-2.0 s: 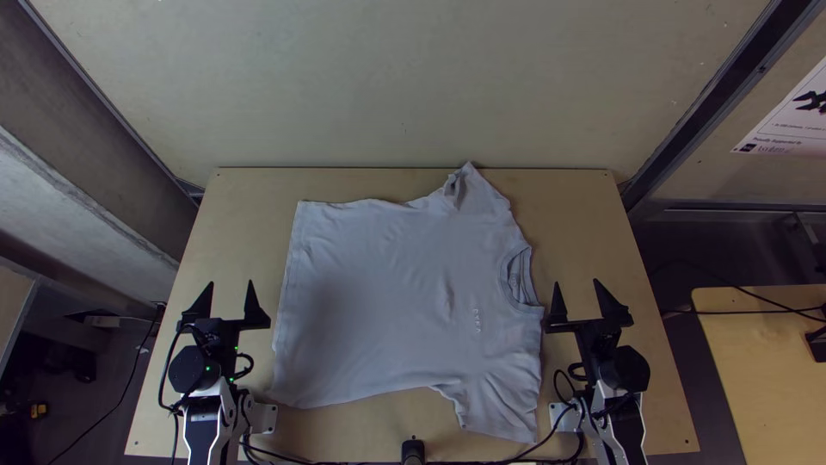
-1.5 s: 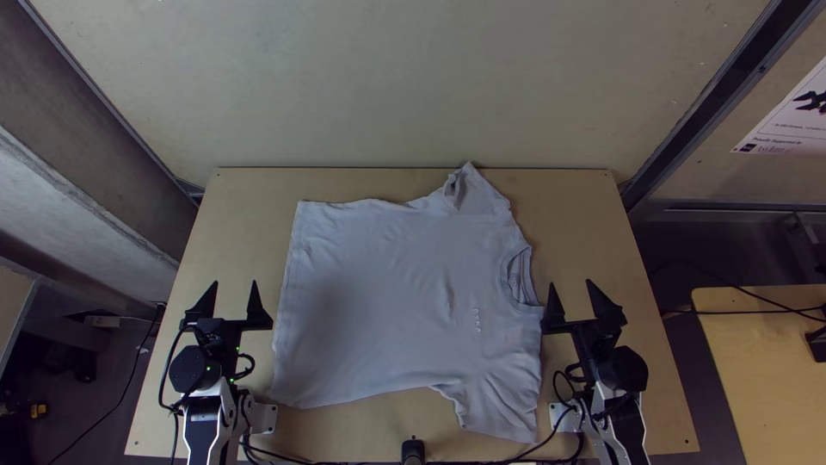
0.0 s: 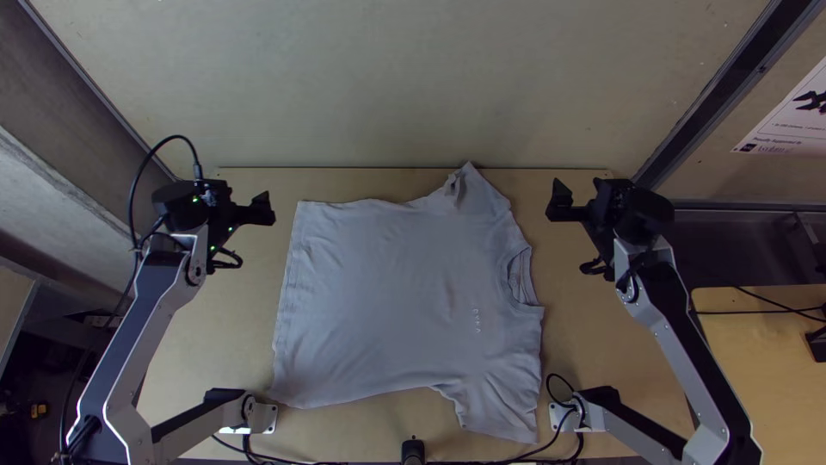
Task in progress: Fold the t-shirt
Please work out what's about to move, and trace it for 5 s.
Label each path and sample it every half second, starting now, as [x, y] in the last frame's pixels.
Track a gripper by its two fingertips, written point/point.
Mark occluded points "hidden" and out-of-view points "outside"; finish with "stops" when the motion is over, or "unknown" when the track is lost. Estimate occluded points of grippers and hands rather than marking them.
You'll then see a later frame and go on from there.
robot's left gripper: [227, 187]/[269, 192] [258, 187]/[294, 188] [271, 199]/[303, 199] [278, 205]/[309, 205] [283, 205]/[313, 205] [284, 204]/[315, 205] [283, 204]/[314, 204] [285, 204]/[311, 204] [299, 205]/[299, 205] [297, 209]/[297, 209] [291, 207]/[291, 207]
robot's right gripper: [550, 178]/[593, 178] [531, 172]/[569, 177] [514, 176]/[549, 182] [504, 176]/[537, 182] [488, 185]/[518, 190] [477, 188]/[506, 193] [488, 187]/[517, 192] [493, 194]/[522, 197] [483, 188]/[513, 191] [479, 192]/[508, 196] [486, 183]/[516, 188]

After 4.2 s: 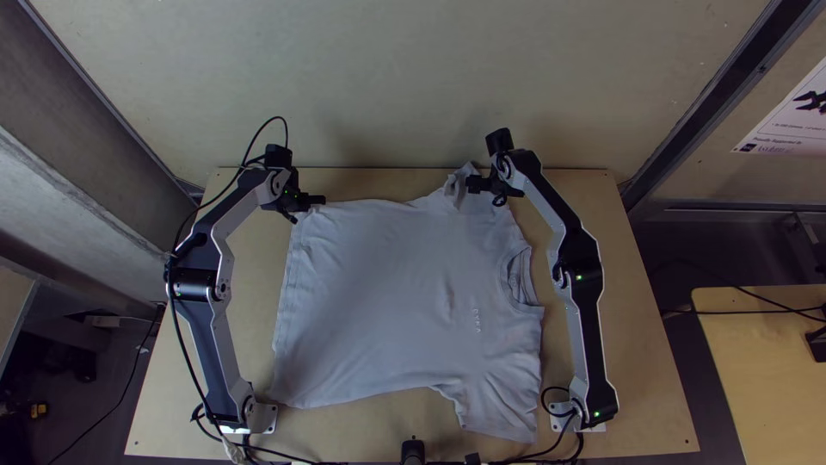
robot's left gripper: [300, 207]/[300, 207] [295, 208]/[295, 208] [288, 196]/[288, 196] [285, 188]/[285, 188] [280, 198]/[280, 198] [277, 227]/[277, 227] [279, 250]/[279, 250] [267, 269]/[299, 266] [259, 256]/[295, 255] [248, 298]/[287, 301] [242, 343]/[278, 358]
robot's right gripper: [477, 189]/[507, 191] [479, 192]/[508, 196] [496, 171]/[527, 178] [502, 182]/[533, 188] [510, 196]/[543, 201] [508, 225]/[542, 229] [507, 253]/[540, 256] [507, 257]/[541, 260] [516, 256]/[555, 260] [522, 309]/[565, 312] [522, 365]/[563, 366]

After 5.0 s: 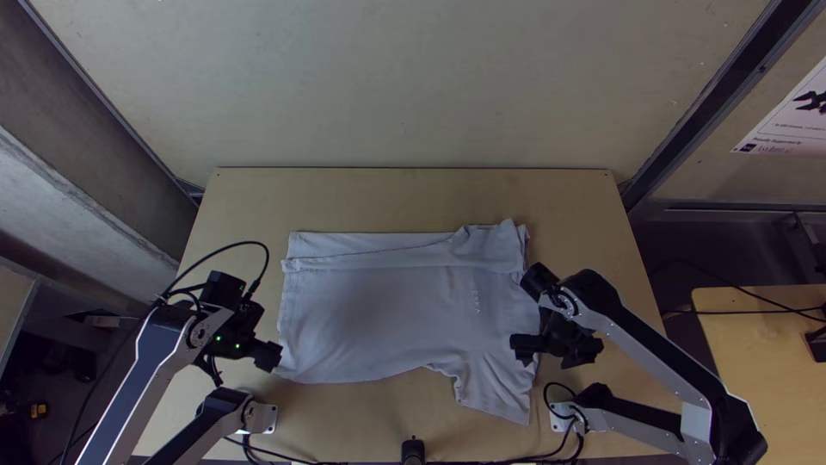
light grey t-shirt: [413, 309] [413, 309] [413, 309] [414, 309] [415, 308] [416, 307] [419, 301] [415, 286] [410, 271] [409, 263] [409, 262]
robot's left gripper: [242, 343]/[278, 358] [245, 353]/[277, 372] [256, 357]/[284, 379] [266, 358]/[291, 382] [274, 350]/[300, 373] [272, 346]/[299, 368] [265, 326]/[295, 344] [261, 300]/[292, 317] [263, 265]/[293, 280] [271, 243]/[299, 257] [274, 228]/[302, 234]
robot's right gripper: [522, 365]/[563, 366] [513, 376]/[553, 375] [510, 377]/[549, 374] [509, 380]/[547, 377] [505, 381]/[543, 379] [502, 376]/[539, 374] [512, 354]/[550, 357] [512, 315]/[550, 320] [510, 267]/[546, 275] [499, 235]/[531, 243] [492, 238]/[523, 245]

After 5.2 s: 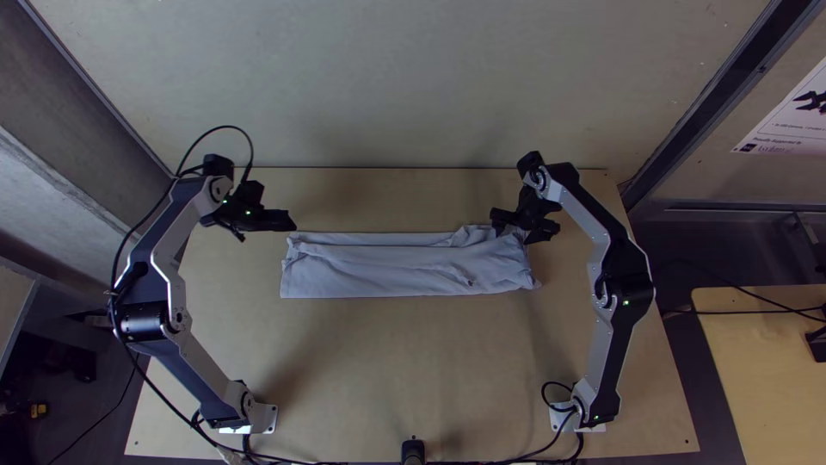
light grey t-shirt: [409, 262] [409, 262] [410, 262] [412, 262] [416, 262] [380, 260] [320, 262] [303, 257] [325, 260] [343, 260] [350, 260]
robot's left gripper: [268, 229]/[295, 229] [265, 257]/[286, 249] [286, 264]/[305, 259] [312, 261]/[334, 260] [319, 260]/[345, 262] [283, 256]/[310, 252] [211, 256]/[242, 253] [185, 233]/[223, 237] [252, 221]/[288, 236] [307, 226]/[340, 242] [337, 234]/[368, 249]
robot's right gripper: [495, 236]/[526, 243] [519, 188]/[551, 200] [527, 167]/[561, 180] [534, 162]/[569, 176] [532, 175]/[566, 189] [532, 185]/[566, 199] [543, 191]/[577, 206] [543, 202]/[576, 217] [557, 201]/[590, 219] [567, 213]/[599, 232] [579, 218]/[611, 239]

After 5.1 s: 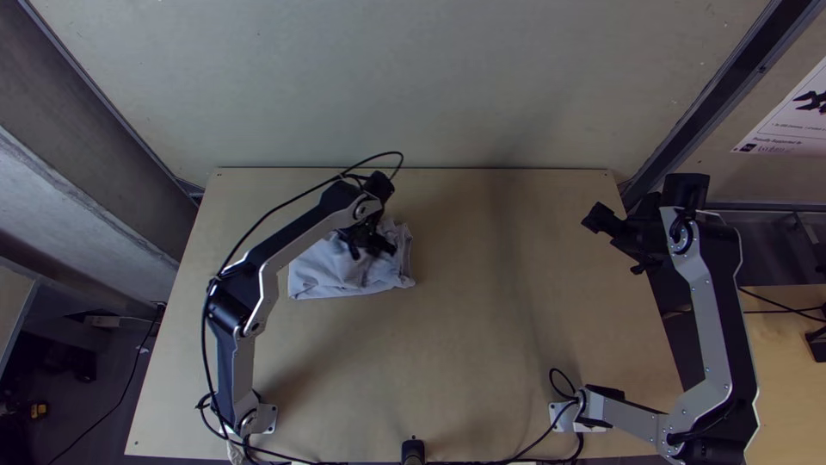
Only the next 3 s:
robot's left gripper: [347, 241]/[378, 256] [391, 243]/[422, 251] [397, 227]/[428, 232] [292, 158]/[333, 166] [159, 150]/[212, 148] [125, 244]/[184, 236] [168, 270]/[217, 263]
robot's right gripper: [579, 220]/[610, 240] [570, 227]/[602, 246] [575, 211]/[608, 230] [614, 128]/[659, 141] [661, 110]/[729, 109] [670, 225]/[744, 226] [606, 265]/[663, 265]

